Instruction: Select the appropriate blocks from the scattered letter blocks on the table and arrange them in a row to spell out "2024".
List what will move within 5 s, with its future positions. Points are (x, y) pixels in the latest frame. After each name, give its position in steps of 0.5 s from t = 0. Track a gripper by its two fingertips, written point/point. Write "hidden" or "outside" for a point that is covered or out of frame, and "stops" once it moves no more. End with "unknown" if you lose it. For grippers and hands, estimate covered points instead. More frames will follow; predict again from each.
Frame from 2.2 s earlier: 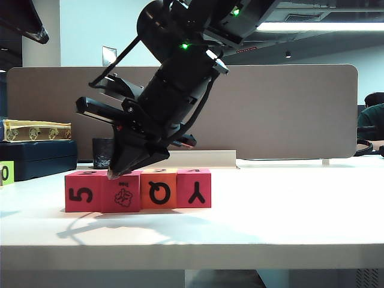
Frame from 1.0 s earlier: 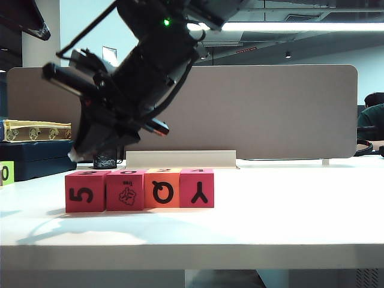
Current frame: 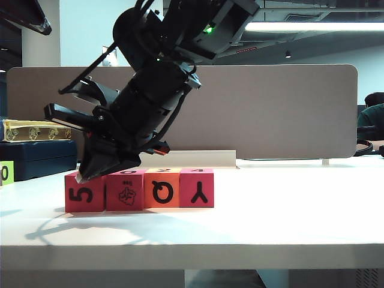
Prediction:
pink block with number 5: (86, 191) (91, 190) (91, 190) (91, 190) (91, 190) (91, 190) (92, 190) (95, 190) (98, 190) stops
pink block with tree picture: (126, 190) (126, 190) (126, 190) (126, 190) (126, 190) (126, 190) (127, 190) (130, 190) (133, 190) stops
orange block with letter Q: (163, 188) (163, 188) (163, 188) (163, 188) (163, 188) (163, 188) (163, 188) (167, 188) (171, 188) stops
pink block with letter Y: (197, 188) (197, 188) (197, 188) (197, 188) (197, 188) (197, 188) (198, 188) (201, 188) (205, 188) stops
robot's left gripper: (47, 32)/(48, 31) (45, 26)/(46, 26) (43, 27)/(44, 27) (30, 44)/(31, 44) (56, 131)/(57, 131) (60, 172)/(61, 172) (73, 198)/(74, 197) (91, 191)/(92, 191) (79, 187)/(80, 186) (51, 59)/(52, 59) outside
robot's right gripper: (70, 176)/(70, 176) (78, 170)/(79, 170) (66, 153)/(67, 153) (148, 135)/(148, 135) (181, 118)/(181, 118) (189, 65)/(190, 65) (172, 45)/(172, 46) (172, 45)/(173, 46) (178, 50)/(178, 50) (251, 30)/(252, 30) (306, 121)/(307, 121)

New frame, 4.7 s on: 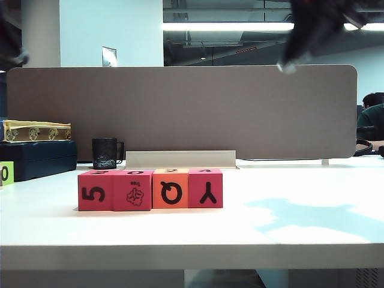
robot's left gripper: (22, 64)/(23, 64) outside outside outside outside outside stops
robot's right gripper: (284, 69)/(285, 69) (318, 172)/(318, 172) (311, 165)/(311, 166) (311, 165)/(311, 166) (311, 166)/(311, 166) (311, 165)/(312, 166) (311, 165)/(312, 166) (311, 165)/(311, 166) (362, 107)/(363, 107) outside outside

